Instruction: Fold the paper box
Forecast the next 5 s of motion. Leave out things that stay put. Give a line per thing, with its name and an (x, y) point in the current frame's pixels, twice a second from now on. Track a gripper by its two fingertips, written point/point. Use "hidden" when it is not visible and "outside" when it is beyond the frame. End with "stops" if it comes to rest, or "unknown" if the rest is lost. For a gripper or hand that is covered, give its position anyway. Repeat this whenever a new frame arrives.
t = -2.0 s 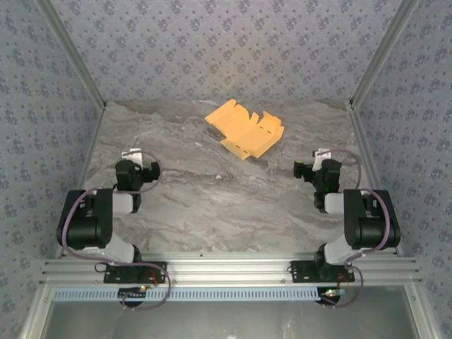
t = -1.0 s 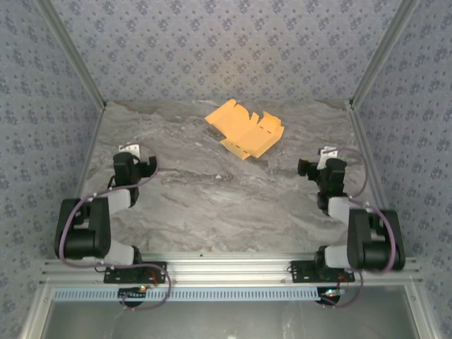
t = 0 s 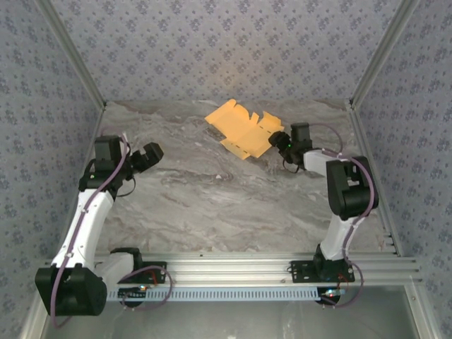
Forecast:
yellow paper box: (245, 130) (240, 134) (226, 153) (231, 172) (236, 191) (240, 199) (241, 194) (242, 194) (242, 196) stops
robot's left gripper: (139, 164)/(159, 151) (139, 167)/(158, 155) (144, 172)/(161, 158) (159, 161)/(175, 149) (194, 165)/(211, 162) (178, 173)/(194, 169) (177, 176)/(195, 181) (188, 176)/(203, 187) (206, 182)/(211, 187) (210, 193)/(217, 205) (188, 184)/(199, 193)
robot's right gripper: (272, 139)/(282, 150) (264, 142)/(264, 142) (249, 144)/(249, 144) (241, 153)/(241, 153) (240, 169)/(240, 168) (237, 164)/(237, 164) (232, 162)/(232, 162) (234, 166)/(234, 166) (232, 169)/(232, 168) stops

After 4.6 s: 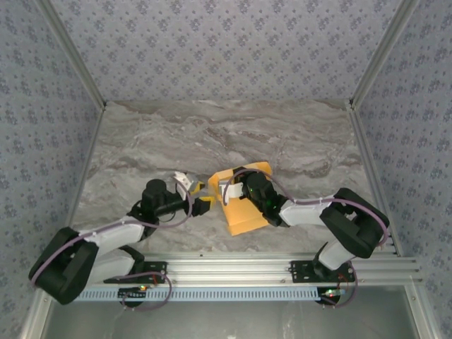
robot's left gripper: (204, 187)/(213, 199) (188, 185)/(199, 194) (202, 185)/(212, 195) (211, 190)/(219, 199) (206, 184)/(215, 192) (208, 183)/(215, 189) (214, 180)/(220, 186) (220, 181)/(226, 187) (219, 185)/(226, 193) stops
robot's right gripper: (234, 170)/(234, 170) (233, 172)/(233, 172) (231, 175)/(231, 174) (231, 176)/(231, 176) (232, 176)/(232, 176) (232, 175)/(232, 175) (235, 171)/(235, 170) (239, 171)/(239, 171) (240, 170)/(240, 170) (238, 172)/(238, 171) (239, 179)/(239, 176)

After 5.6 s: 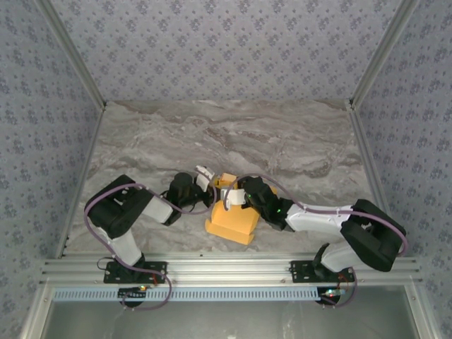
yellow paper box: (239, 208) (234, 207) (228, 207) (228, 207) (229, 207) (229, 208) (232, 206) (234, 204) (236, 201) (238, 201) (240, 199)
robot's left gripper: (221, 183)/(226, 187) (222, 183)/(224, 184) (225, 183)/(226, 185) (226, 182)/(228, 184) (226, 182)/(228, 183) (226, 182)/(228, 183) (227, 180)/(228, 181) (230, 177)/(231, 178) (225, 180)/(230, 184) (228, 178)/(230, 180) (234, 174)/(236, 176)
robot's right gripper: (237, 183)/(237, 179) (237, 186)/(240, 175) (246, 148)/(265, 141) (232, 176)/(248, 176) (230, 175)/(246, 175) (227, 178)/(244, 178) (228, 176)/(245, 177) (230, 175)/(245, 177) (233, 174)/(243, 176) (234, 175)/(244, 177) (238, 172)/(248, 176)

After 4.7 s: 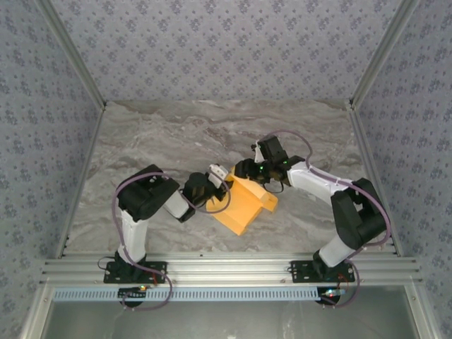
yellow paper box: (239, 200) (241, 198) (245, 196) (238, 193) stops
robot's left gripper: (231, 176)/(233, 177) (234, 172)/(237, 175) (238, 172)/(239, 173) (223, 170)/(225, 171) (218, 174)/(225, 178) (210, 165)/(228, 174) (201, 148)/(221, 149) (208, 166)/(221, 162) (215, 166)/(226, 161) (220, 167)/(227, 163) (221, 166)/(227, 162)
robot's right gripper: (236, 174)/(246, 177) (237, 173)/(247, 177) (242, 171)/(252, 176) (262, 161)/(282, 168) (260, 179)/(272, 189) (263, 178)/(273, 183) (270, 175)/(281, 179) (271, 175)/(281, 181) (270, 177)/(277, 182) (268, 176)/(274, 181) (265, 175)/(271, 179)

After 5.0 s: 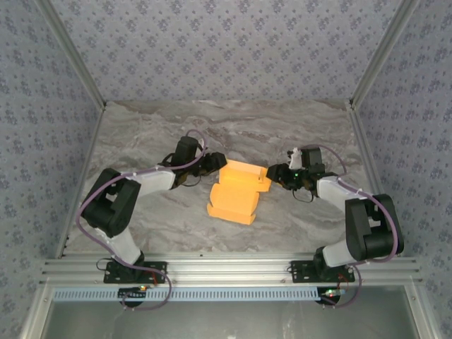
yellow paper box: (237, 191) (237, 191) (242, 187) (243, 186) (244, 185) (244, 185) (244, 184) (246, 183) stops
robot's right gripper: (265, 175)/(271, 179) (269, 174)/(278, 180) (262, 187)/(268, 189) (265, 182)/(271, 184) (275, 176)/(281, 178) (275, 178)/(279, 180) (268, 173)/(270, 173) (269, 168)/(274, 170) (265, 169)/(268, 170) (259, 169)/(264, 170) (286, 155)/(293, 157)

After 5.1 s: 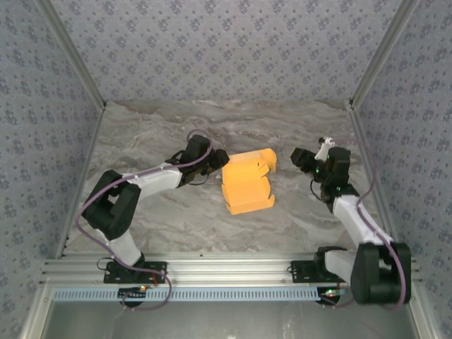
yellow paper box: (248, 180) (242, 193) (237, 206) (233, 217) (231, 222) (229, 222) (226, 221) (222, 221) (219, 220) (219, 217) (220, 210)
robot's left gripper: (219, 164)/(226, 160) (221, 165)/(228, 161) (224, 167)/(232, 163) (215, 187)/(224, 183) (206, 160)/(221, 154) (201, 179)/(216, 176) (201, 194)/(216, 192) (200, 199)/(215, 198) (193, 203)/(214, 201) (193, 208)/(210, 205) (196, 210)/(202, 208)
robot's right gripper: (293, 151)/(300, 154) (278, 149)/(281, 150) (271, 169)/(273, 170) (267, 176)/(272, 179) (270, 180)/(279, 183) (256, 209)/(268, 212) (250, 219)/(261, 220) (246, 214)/(255, 215) (241, 207)/(250, 208) (242, 204)/(250, 205) (243, 195)/(253, 196)

